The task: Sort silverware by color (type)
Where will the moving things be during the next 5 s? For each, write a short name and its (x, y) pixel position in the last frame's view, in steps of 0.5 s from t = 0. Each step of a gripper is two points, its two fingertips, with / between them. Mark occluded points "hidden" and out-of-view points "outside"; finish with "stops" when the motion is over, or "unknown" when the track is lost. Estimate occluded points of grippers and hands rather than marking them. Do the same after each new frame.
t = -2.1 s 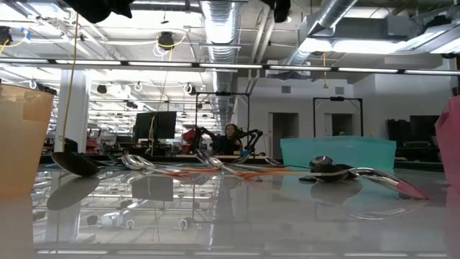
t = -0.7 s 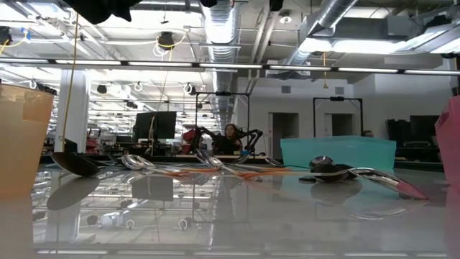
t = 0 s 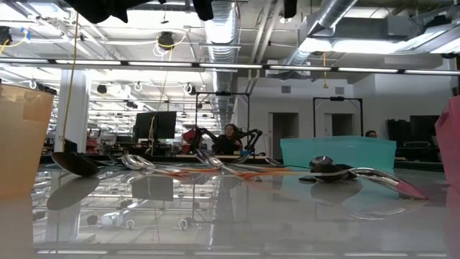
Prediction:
large silver spoon with orange handle: hidden hidden (402, 46) (440, 73) hidden hidden hidden hidden hidden hidden hidden
robot's left gripper: outside outside outside outside (244, 0)/outside (244, 6)/outside (243, 3)/outside outside outside outside outside
robot's right gripper: outside outside (386, 38)/(387, 39) outside outside outside outside outside outside outside outside

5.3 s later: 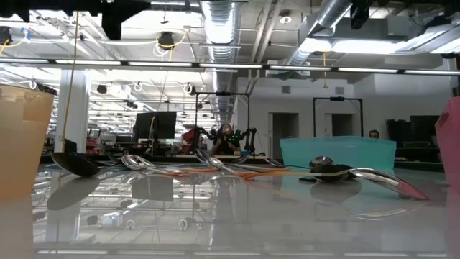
robot's left gripper: (151, 5)/outside (151, 25)/(148, 9) (148, 23)/(144, 7) (131, 5)/outside (130, 5)/outside (133, 11)/outside (134, 26)/(128, 11) (135, 47)/(129, 33) (135, 55)/(130, 41) stops
robot's right gripper: outside (312, 1)/(310, 8) outside outside (393, 2)/(389, 10) (363, 45)/(361, 51) (361, 45)/(358, 51) (360, 55)/(357, 61) (360, 59)/(357, 65) (359, 63)/(356, 69) (359, 64)/(356, 69)

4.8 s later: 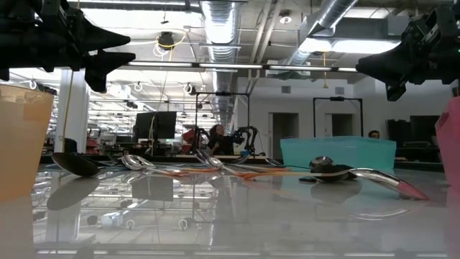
robot's left gripper: (135, 57)/(130, 43) (135, 58)/(130, 45) (135, 64)/(131, 51) (135, 70)/(131, 58) (135, 70)/(132, 58) (135, 71)/(132, 59) (135, 75)/(133, 63) (134, 81)/(132, 69) (132, 93)/(132, 83) (131, 95)/(132, 84) (127, 116)/(128, 107)
robot's right gripper: (359, 63)/(356, 69) (359, 64)/(356, 69) (359, 67)/(356, 72) (359, 68)/(356, 73) (359, 68)/(356, 73) (359, 69)/(356, 74) (359, 70)/(356, 75) stops

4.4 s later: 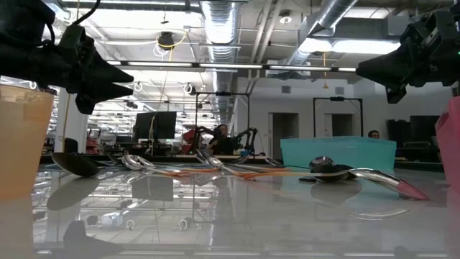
robot's left gripper: (132, 94)/(132, 83) (127, 111)/(129, 102) (130, 111)/(132, 101) (137, 89)/(139, 77) (143, 52)/(142, 37) (150, 23)/(148, 7) (174, 53)/(175, 45) (179, 50)/(182, 44) (175, 61)/(179, 56) (170, 86)/(176, 83) (170, 123)/(175, 123)
robot's right gripper: (359, 71)/(356, 76) (359, 71)/(356, 76) (355, 80)/(354, 85) (355, 80)/(354, 85) (354, 72)/(353, 78) (354, 74)/(353, 80) (354, 77)/(353, 83) (354, 79)/(353, 85) stops

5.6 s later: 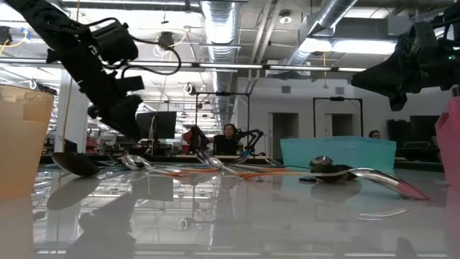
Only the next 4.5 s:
robot's left gripper: (131, 139)/(138, 141) (119, 147)/(125, 149) (114, 148)/(119, 150) (104, 160)/(110, 162) (111, 159)/(111, 159) (132, 149)/(132, 149) (135, 149)/(136, 147) (117, 161)/(117, 162) (110, 168)/(110, 168) (120, 161)/(120, 161)

